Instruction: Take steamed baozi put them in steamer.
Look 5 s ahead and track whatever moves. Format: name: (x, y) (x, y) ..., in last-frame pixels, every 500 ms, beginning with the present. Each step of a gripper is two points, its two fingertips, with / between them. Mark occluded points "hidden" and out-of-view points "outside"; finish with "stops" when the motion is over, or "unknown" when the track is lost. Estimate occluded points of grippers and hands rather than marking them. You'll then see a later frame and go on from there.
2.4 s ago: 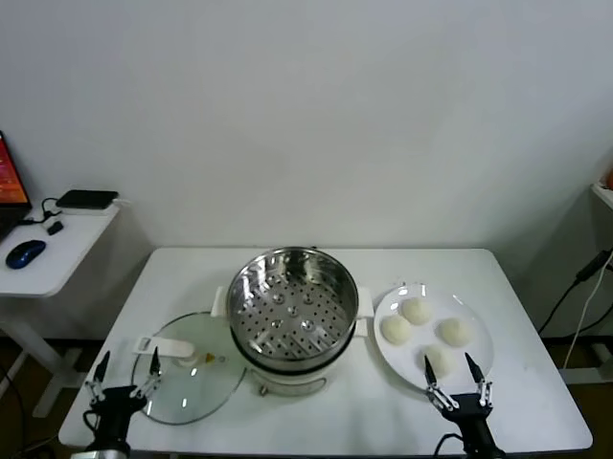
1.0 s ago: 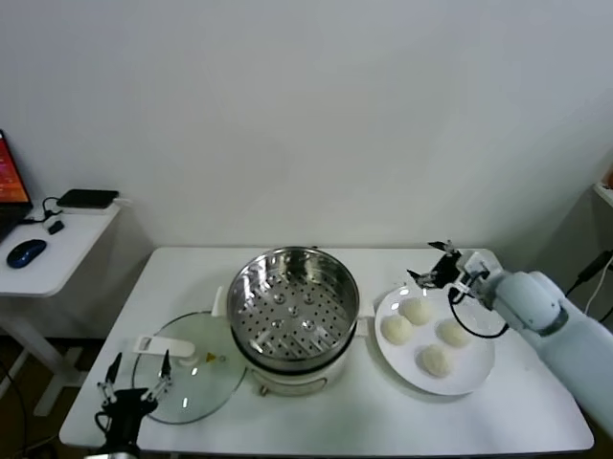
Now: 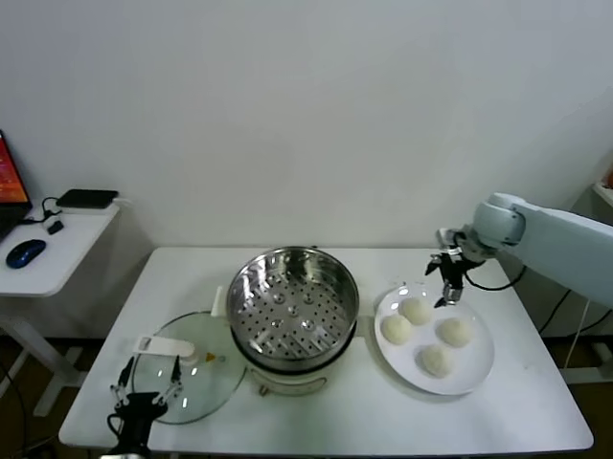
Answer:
white baozi: (416, 311) (415, 310) (414, 310) (412, 306) (410, 287) (363, 237) (303, 261) (294, 277) (293, 284) stops
robot's right gripper: (430, 275)/(438, 306) (429, 288)/(437, 318) (420, 293)/(426, 323) (419, 297)/(423, 318) (411, 271)/(417, 292) (349, 217)/(367, 240) (287, 255)/(314, 266) (284, 273)/(311, 279) (280, 274)/(310, 280) (292, 254)/(327, 268) (365, 237)/(383, 268)

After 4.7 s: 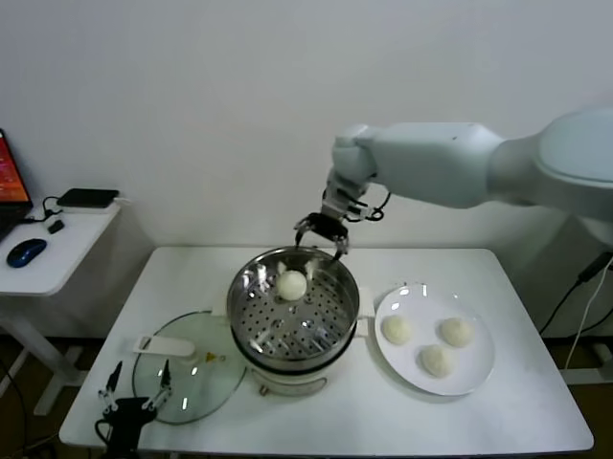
white baozi: (396, 329) (396, 329) (396, 329) (396, 329) (394, 321) (388, 302) (383, 283) (346, 261) (281, 281) (265, 310) (264, 309)
robot's right gripper: (311, 237)/(342, 258) (386, 254)/(399, 288) (419, 296)/(426, 330) (409, 310)/(412, 342) (400, 309)/(401, 339) (398, 309)/(398, 334) (393, 276)/(395, 303) (346, 244)/(348, 273) (283, 265)/(286, 294) (269, 291)/(271, 319) (277, 275)/(281, 309)

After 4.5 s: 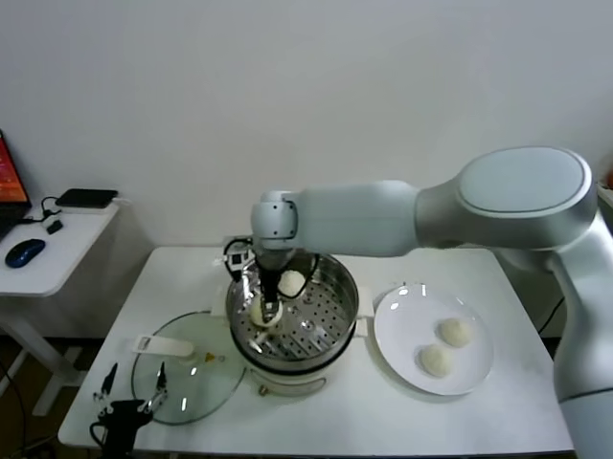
white baozi: (437, 360) (437, 360) (437, 360) (437, 360) (437, 360) (437, 360) (437, 359) (428, 349) (380, 313) (331, 276) (303, 315)
robot's right gripper: (269, 291)/(271, 319) (277, 275)/(281, 309) (360, 255)/(372, 288) (426, 293)/(439, 328) (440, 326)/(451, 362) (440, 337)/(450, 373) (438, 341)/(446, 373) (436, 337)/(445, 366) (405, 275)/(420, 304) (324, 262)/(353, 287) (288, 308)/(322, 322)

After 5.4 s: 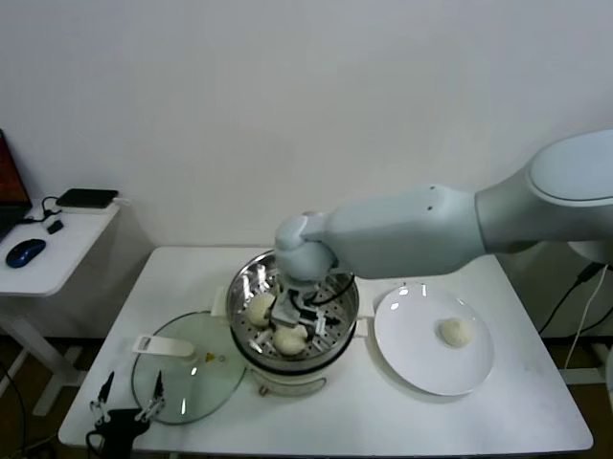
white baozi: (455, 332) (455, 332) (455, 332) (455, 332) (455, 332) (455, 330) (454, 324) (435, 313) (389, 292) (344, 271) (325, 295)
robot's right gripper: (279, 325)/(312, 337) (291, 304)/(328, 321) (377, 250)/(404, 279) (447, 274)/(468, 304) (466, 304)/(483, 335) (459, 314)/(473, 346) (457, 318)/(467, 345) (449, 300)/(458, 325) (408, 255)/(418, 282) (352, 250)/(360, 279) (330, 277)/(338, 306)

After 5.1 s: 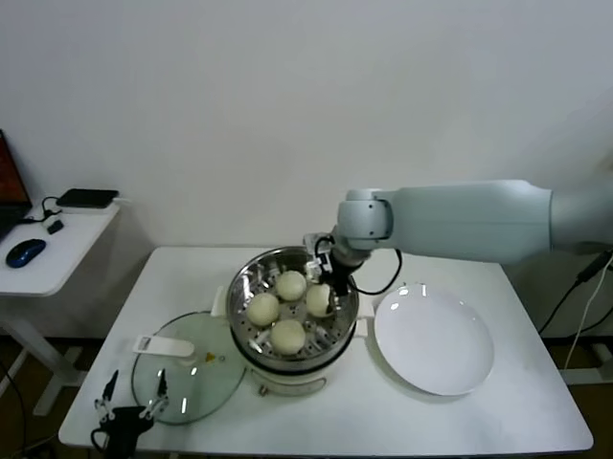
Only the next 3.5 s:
robot's right gripper: (327, 280)/(334, 309) (322, 284)/(329, 316) (333, 263)/(340, 298) (373, 249)/(374, 285) (412, 244)/(394, 275) (423, 242)/(395, 264) (463, 328)/(430, 338) (482, 347)/(446, 350)

